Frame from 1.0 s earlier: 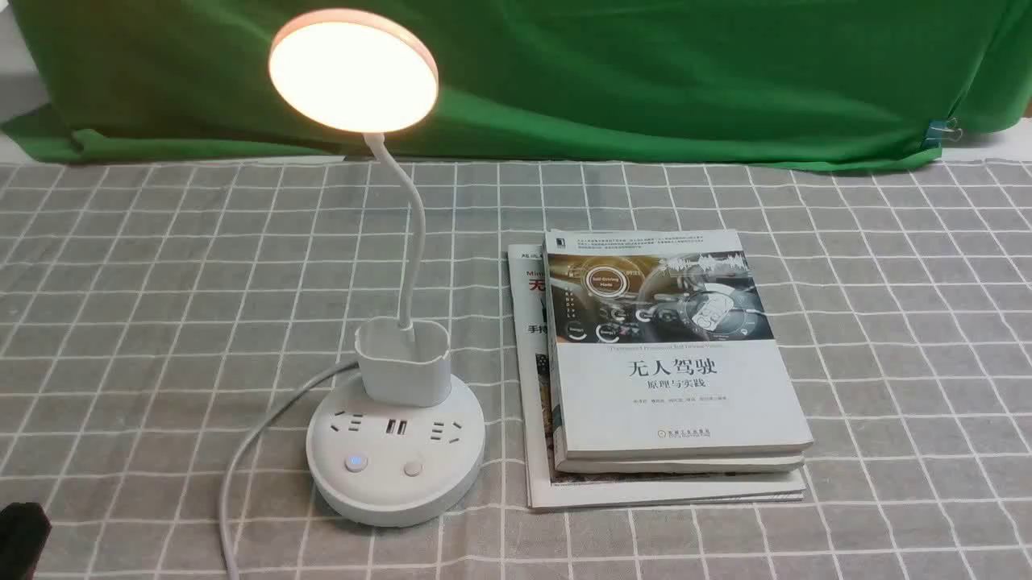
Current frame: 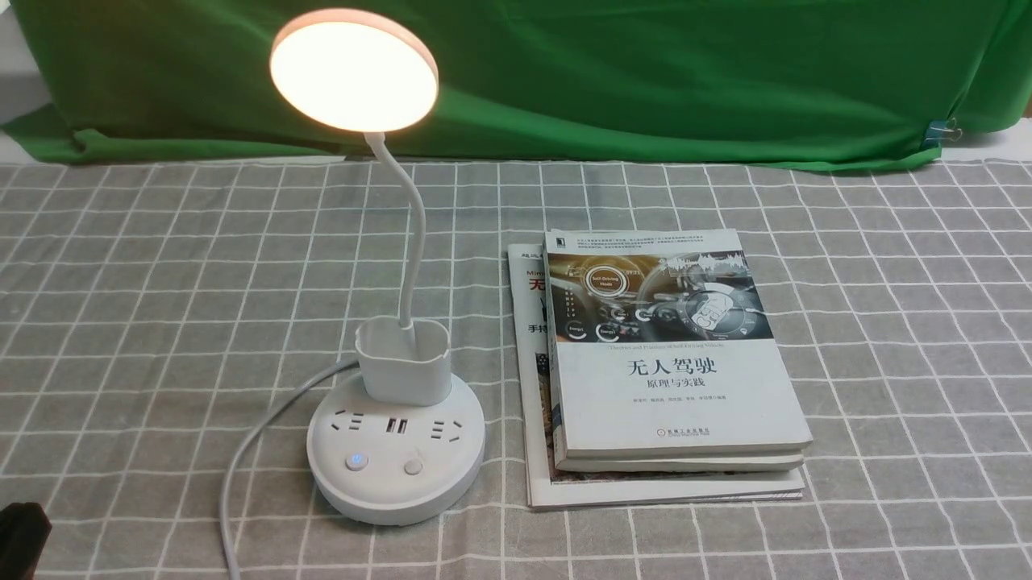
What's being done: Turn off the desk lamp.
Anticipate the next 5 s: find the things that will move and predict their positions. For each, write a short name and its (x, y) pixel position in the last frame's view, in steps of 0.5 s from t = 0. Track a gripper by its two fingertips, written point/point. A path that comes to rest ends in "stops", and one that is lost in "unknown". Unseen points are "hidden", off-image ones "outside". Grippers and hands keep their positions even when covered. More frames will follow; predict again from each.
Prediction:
robot's left gripper: (14, 525)/(14, 525) (2, 509)/(2, 509) outside (64, 452)/(64, 452) (307, 472)/(307, 472) (416, 443)/(416, 443) (417, 443)/(417, 443) (419, 450)/(419, 450) (418, 452)/(418, 452) (422, 465)/(422, 465) (425, 447)/(425, 448)

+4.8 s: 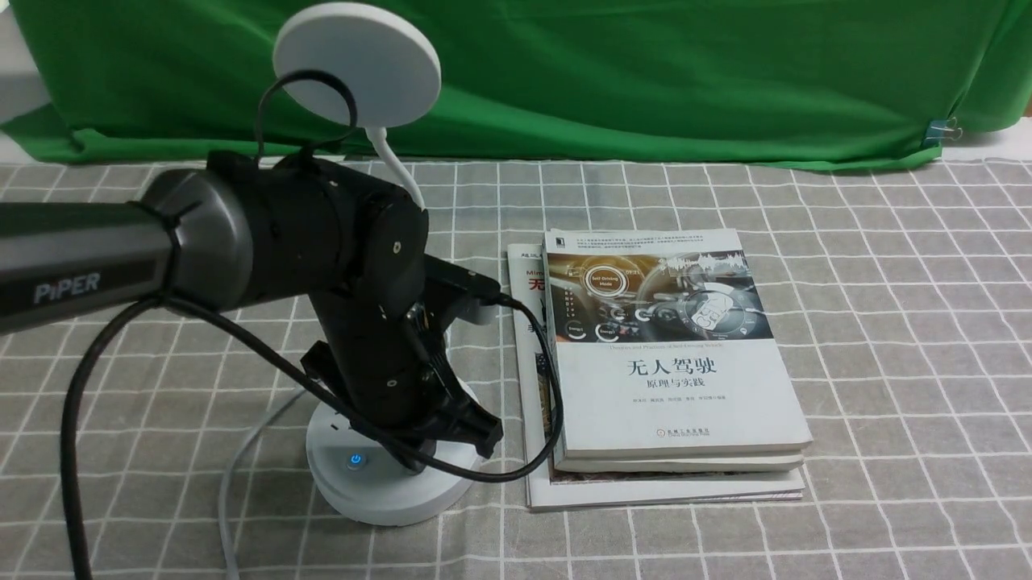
robot's left gripper: (422, 464)/(422, 464) (429, 450)/(429, 450) (424, 474)/(424, 475) (429, 439)/(429, 439) (428, 469)/(428, 469) (395, 446)/(396, 446) (295, 452)/(295, 452) (268, 462)/(268, 462) outside outside outside

